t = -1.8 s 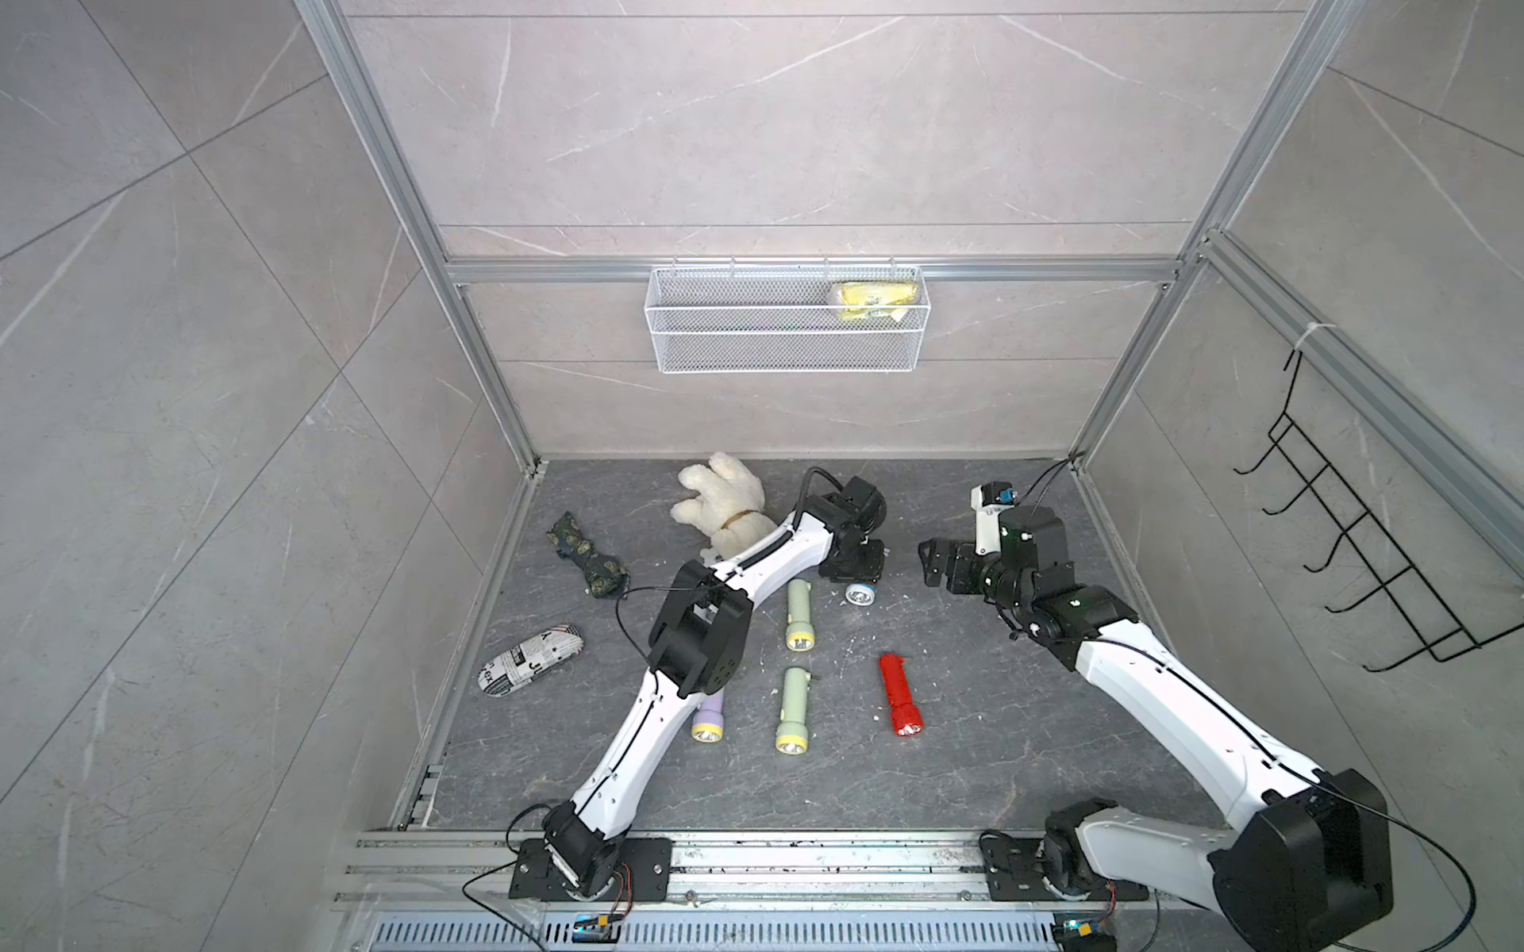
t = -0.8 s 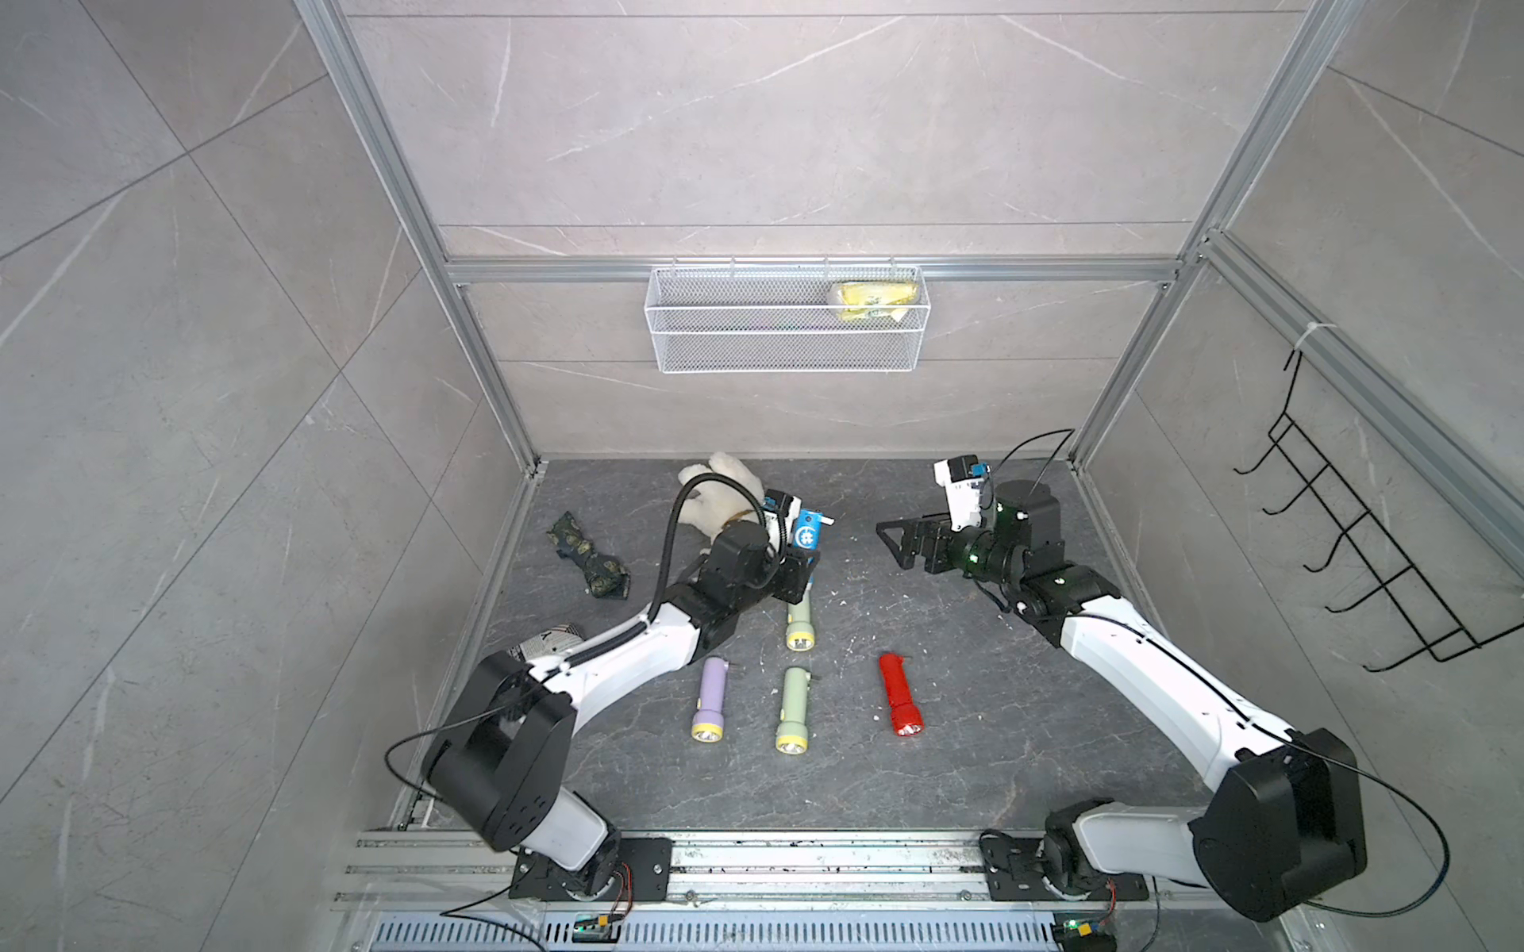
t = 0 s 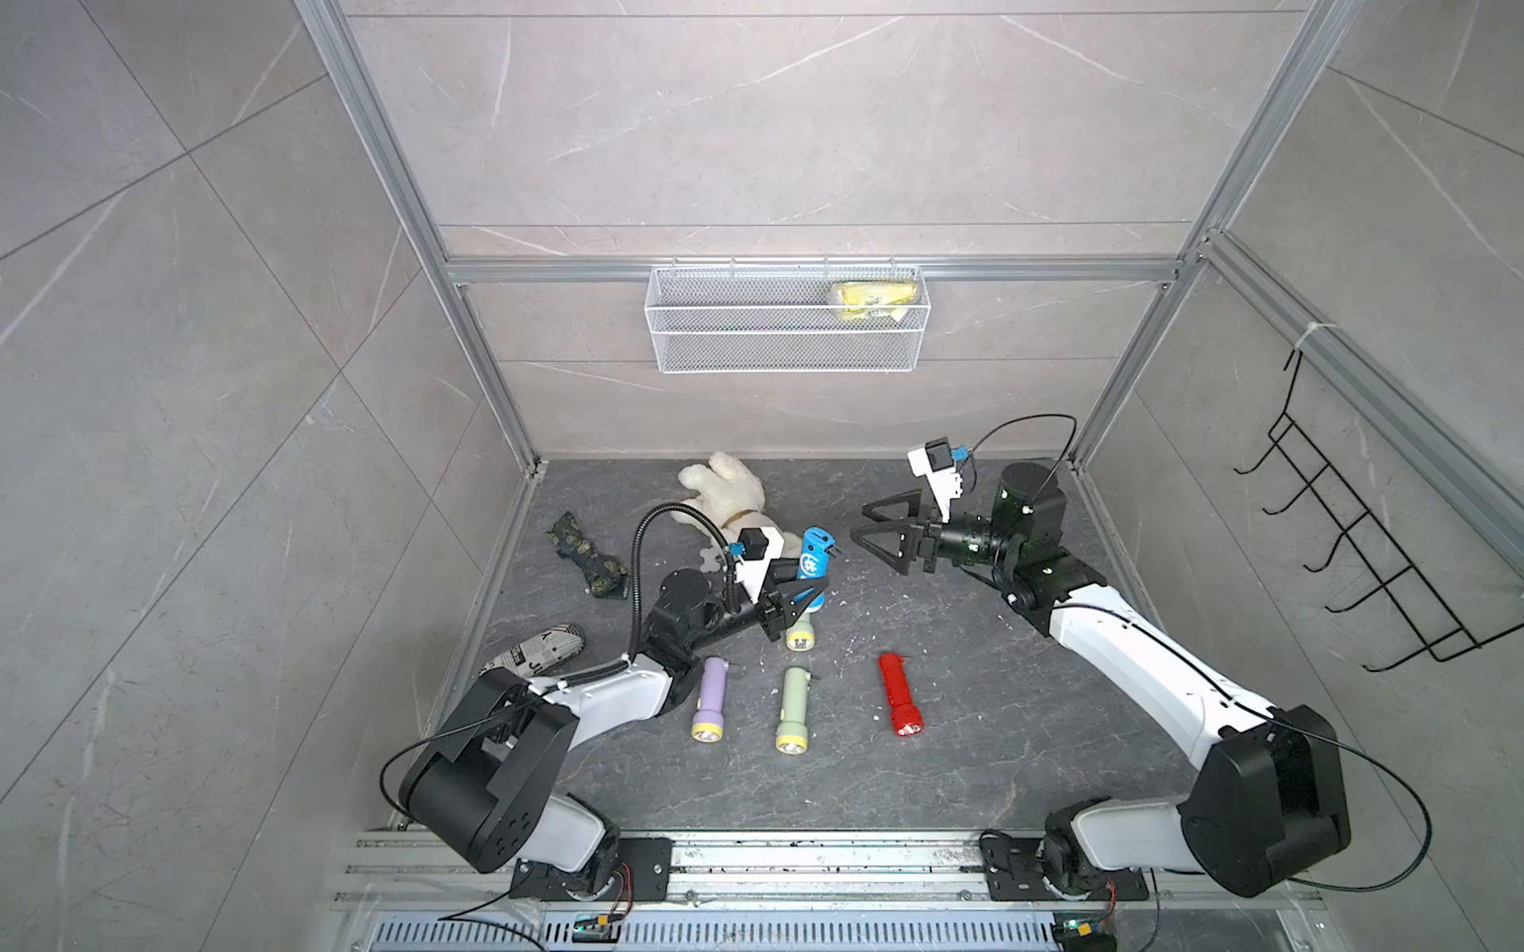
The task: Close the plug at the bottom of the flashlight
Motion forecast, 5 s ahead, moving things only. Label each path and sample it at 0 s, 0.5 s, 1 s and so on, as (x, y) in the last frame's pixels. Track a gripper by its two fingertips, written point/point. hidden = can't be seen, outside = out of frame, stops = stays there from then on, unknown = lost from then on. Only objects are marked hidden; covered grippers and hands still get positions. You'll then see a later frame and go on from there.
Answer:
blue flashlight: (812, 566) (822, 569) (824, 572) (826, 574) (829, 581) stops
robot's left gripper: (815, 565)/(826, 581) (824, 563)/(835, 581) (829, 563)/(838, 581) (830, 566)/(839, 583) (832, 573)/(840, 590) (840, 575)/(846, 593) stops
robot's right gripper: (852, 533)/(862, 510) (827, 522)/(828, 507) (818, 525)/(818, 514) (818, 527)/(818, 519) (819, 533)/(819, 526) (828, 536)/(827, 525) (840, 549)/(838, 534) (839, 522)/(830, 508) (834, 520)/(826, 508) (834, 535)/(830, 522) (828, 539)/(825, 529)

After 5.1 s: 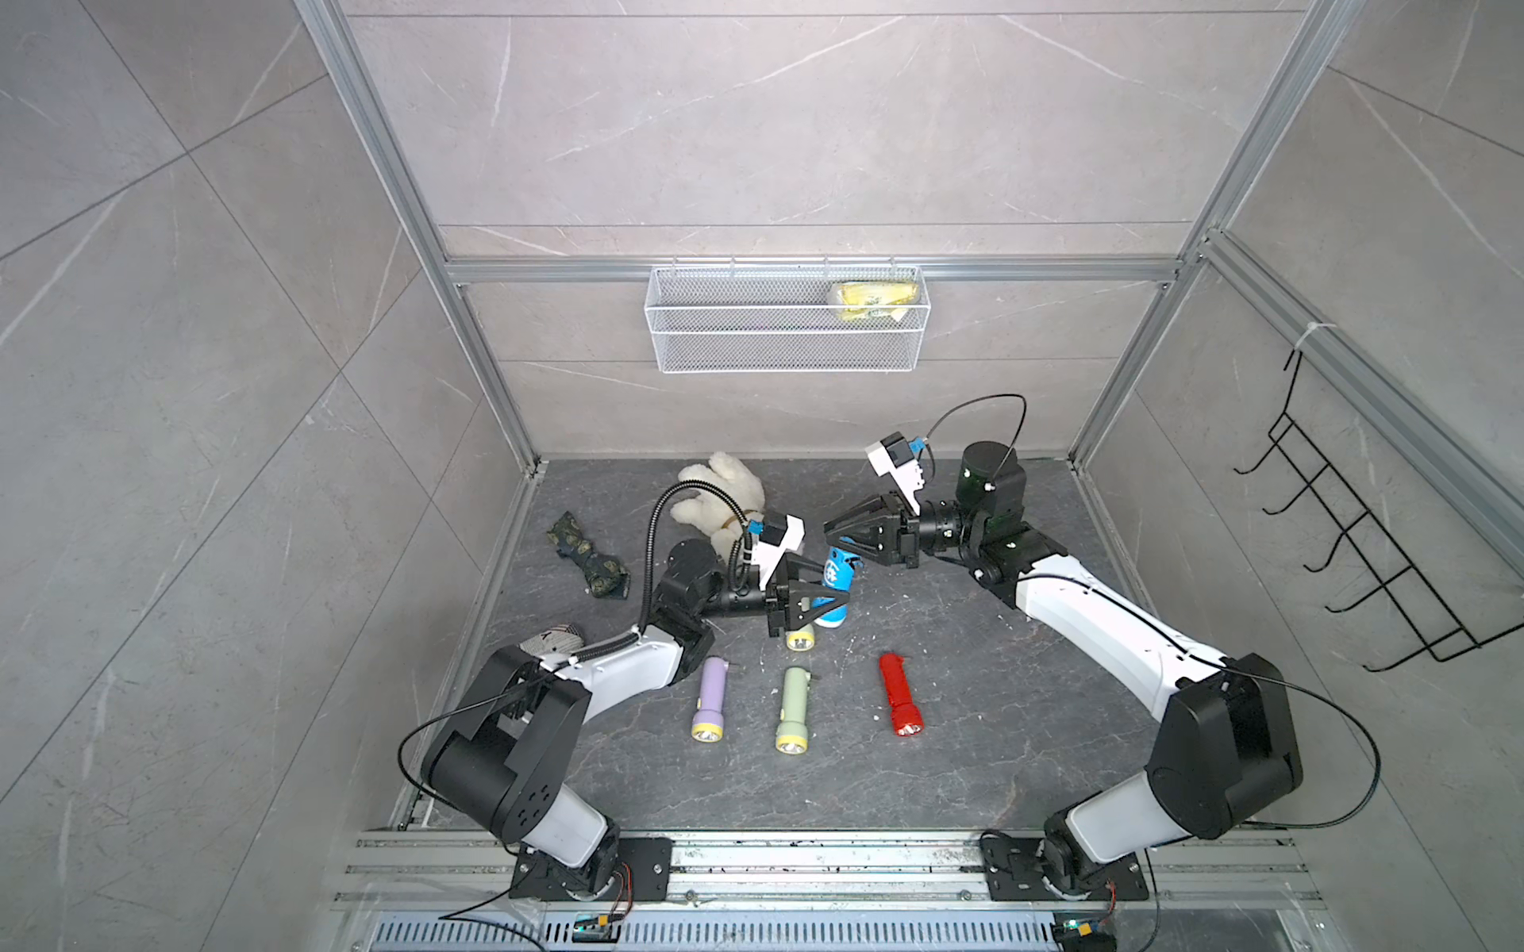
blue flashlight: (836, 585) (833, 588) (829, 586) (839, 581) (851, 583) (879, 548) (863, 574) (865, 591) stops
robot's left gripper: (844, 579)/(848, 596) (841, 583)/(845, 601) (837, 584)/(842, 602) (842, 570)/(846, 595) (852, 580)/(857, 604) (879, 544)/(895, 556) (856, 574)/(876, 573) (857, 598)/(877, 596) (857, 597)/(887, 595) (845, 581)/(877, 580) (721, 637)/(758, 638)
robot's right gripper: (826, 540)/(824, 530) (820, 539)/(819, 534) (813, 536)/(813, 535) (827, 524)/(833, 515) (843, 526)/(858, 521) (907, 538)/(965, 538) (937, 545)/(998, 548) (937, 543)/(998, 547) (934, 544)/(994, 547) (926, 546)/(983, 552) (890, 551)/(940, 560)

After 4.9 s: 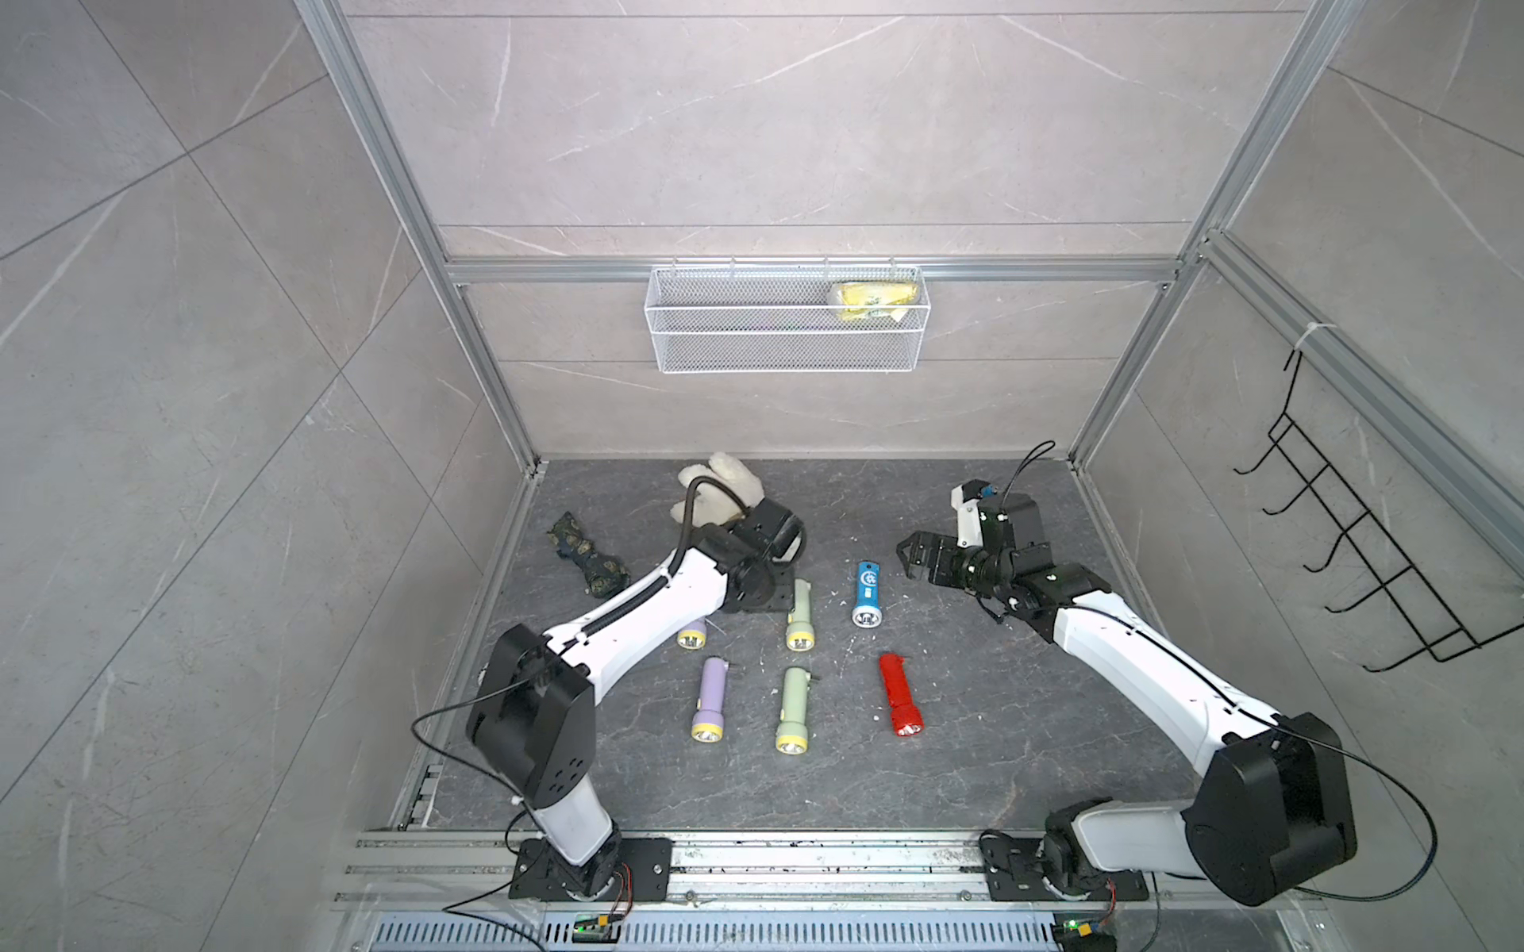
purple flashlight: (710, 700) (710, 700) (710, 700) (710, 700) (710, 700) (740, 621) (788, 568) (818, 574) (828, 593) stops
robot's left gripper: (750, 599)/(786, 599) (687, 692)/(723, 692) (696, 689)/(725, 689) (701, 693)/(727, 693) (703, 693)/(724, 693) (731, 607)/(753, 606) (791, 545)/(810, 549) (827, 551)/(841, 563) (837, 572)/(846, 590) (848, 575)/(856, 595) (851, 572)/(858, 593)
robot's right gripper: (898, 549)/(949, 558) (883, 557)/(934, 565) (876, 555)/(928, 561) (879, 554)/(931, 561) (879, 555)/(932, 562) (876, 545)/(928, 550) (866, 530)/(915, 525) (849, 537)/(881, 518) (837, 543)/(847, 521) (833, 543)/(838, 524) (830, 548)/(833, 532)

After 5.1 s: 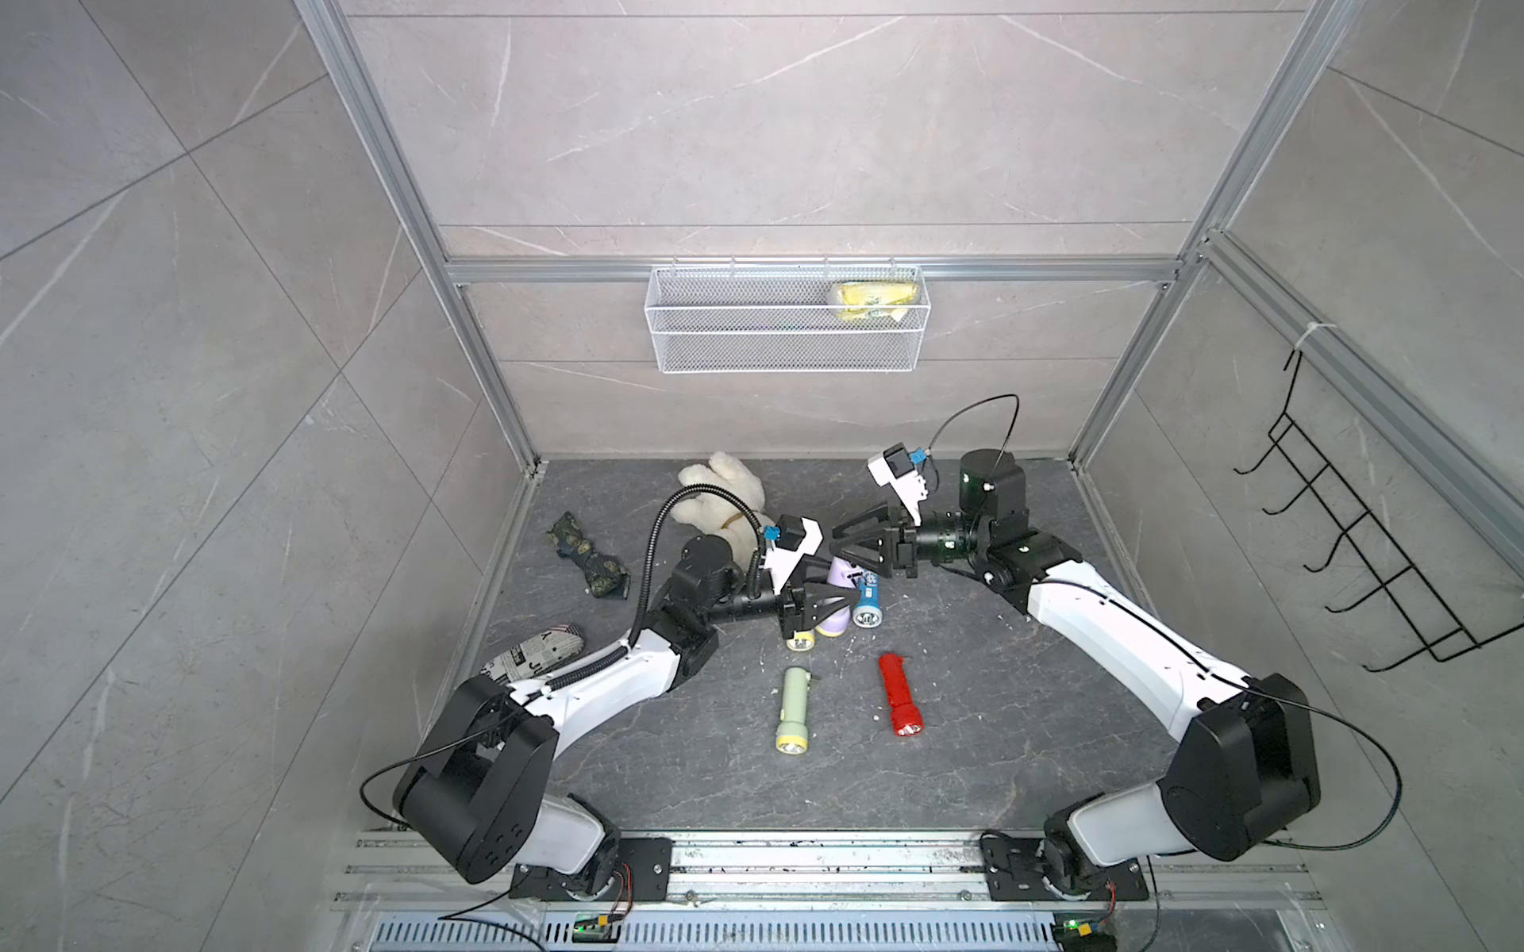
purple flashlight: (838, 595) (838, 599) (838, 595) (838, 596) (835, 605) (834, 615) (833, 619) (837, 582) (838, 575) (786, 617) (720, 668)
robot's left gripper: (851, 574)/(858, 594) (851, 578)/(858, 598) (853, 574)/(860, 594) (852, 574)/(859, 594) (848, 585)/(855, 604) (850, 598)/(856, 617) (847, 599)/(853, 618) (853, 560)/(859, 585) (853, 552)/(858, 579) (803, 594)/(817, 611) (708, 654)/(730, 658)
robot's right gripper: (830, 549)/(832, 533) (831, 555)/(833, 538) (835, 557)/(835, 542) (833, 554)/(832, 544) (828, 565)/(827, 556) (815, 570)/(815, 566) (814, 567)/(814, 567) (821, 551)/(824, 548) (833, 549)/(843, 544) (843, 555)/(885, 544) (874, 541)/(926, 537)

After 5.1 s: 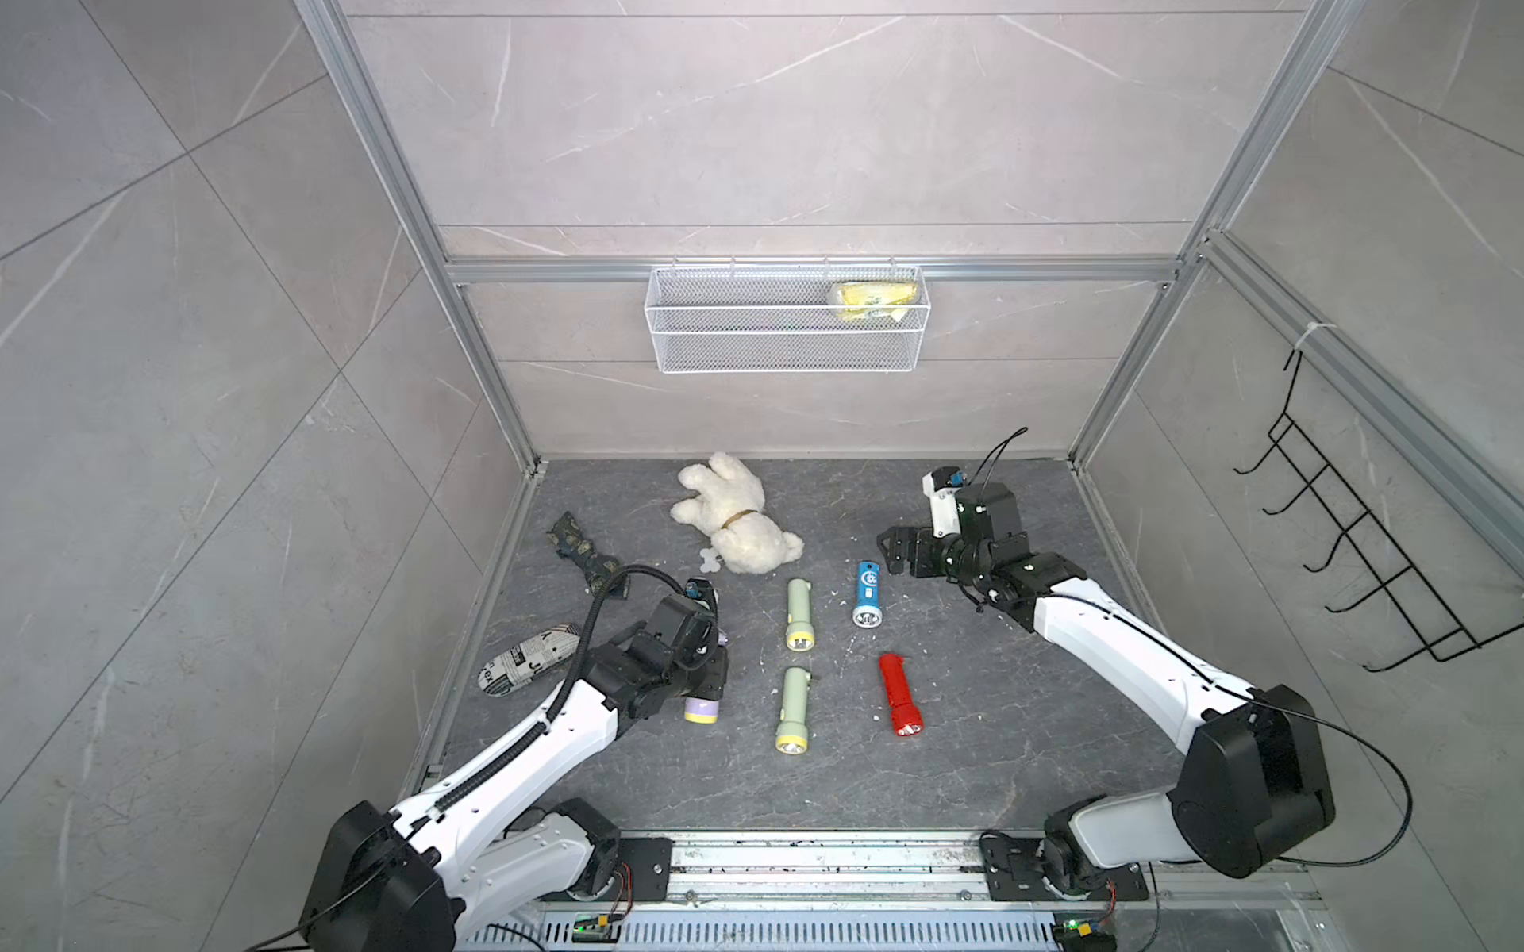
purple flashlight: (707, 678) (706, 702) stops
pale green flashlight: (793, 712) (793, 712) (793, 712) (793, 712) (793, 712) (793, 712) (793, 712) (809, 673) (823, 620) (814, 589) (823, 593)
robot's left gripper: (702, 662)/(724, 665) (700, 690)/(721, 692) (704, 699)/(726, 700) (701, 676)/(736, 679) (759, 666)/(797, 671) (781, 700)/(815, 706) (781, 706)/(807, 711) (795, 681)/(816, 687) (813, 598)/(833, 609) (811, 571)/(828, 583) (836, 584)/(846, 604)
robot's right gripper: (879, 540)/(931, 537) (879, 542)/(930, 540) (880, 544)/(931, 542) (886, 546)/(937, 543) (898, 539)/(951, 537) (909, 536)/(965, 535) (910, 536)/(966, 535) (907, 539)/(963, 539) (890, 546)/(941, 540) (863, 553)/(889, 537) (837, 546)/(851, 525)

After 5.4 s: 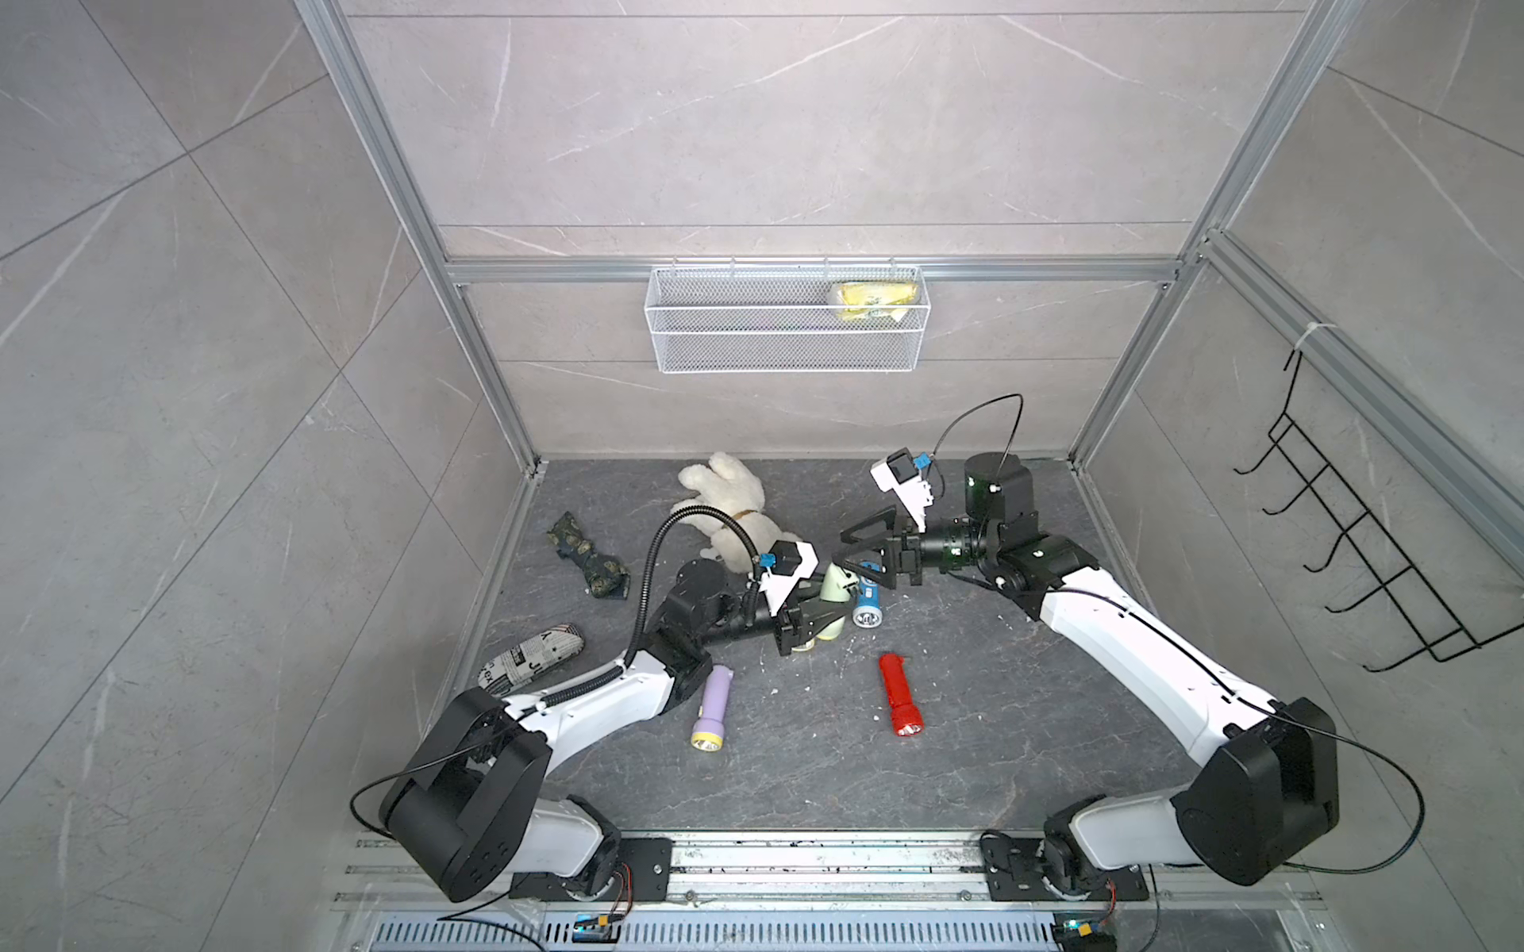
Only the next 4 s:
robot's right gripper: (833, 558)/(841, 537) (831, 563)/(835, 545) (830, 565)/(833, 547) (828, 562)/(829, 550) (818, 576)/(817, 564) (811, 572)/(812, 565) (812, 584)/(812, 583) (834, 570)/(837, 567) (843, 565)/(855, 549)

